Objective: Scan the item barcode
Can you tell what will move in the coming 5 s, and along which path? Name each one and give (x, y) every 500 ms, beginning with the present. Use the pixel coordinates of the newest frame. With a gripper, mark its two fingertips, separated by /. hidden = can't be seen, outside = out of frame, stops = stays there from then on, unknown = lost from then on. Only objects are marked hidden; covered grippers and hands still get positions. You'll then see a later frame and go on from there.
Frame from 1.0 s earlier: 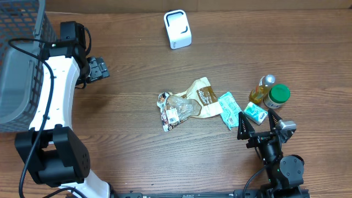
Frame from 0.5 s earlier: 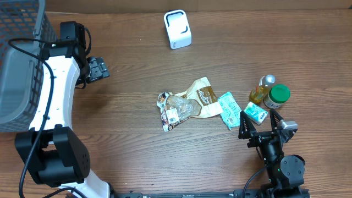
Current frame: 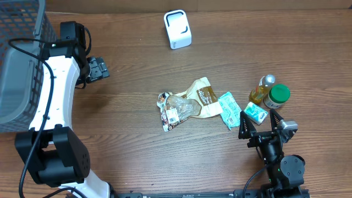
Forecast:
robot's left gripper: (75, 85)/(101, 75) (75, 85)/(101, 75) (75, 85)/(102, 75) (75, 71)/(108, 61) (77, 76)/(109, 66) (83, 109)/(114, 100) (92, 117)/(120, 108) (102, 100)/(129, 101) (104, 110)/(130, 111) (102, 115)/(130, 117) (102, 114)/(130, 117)

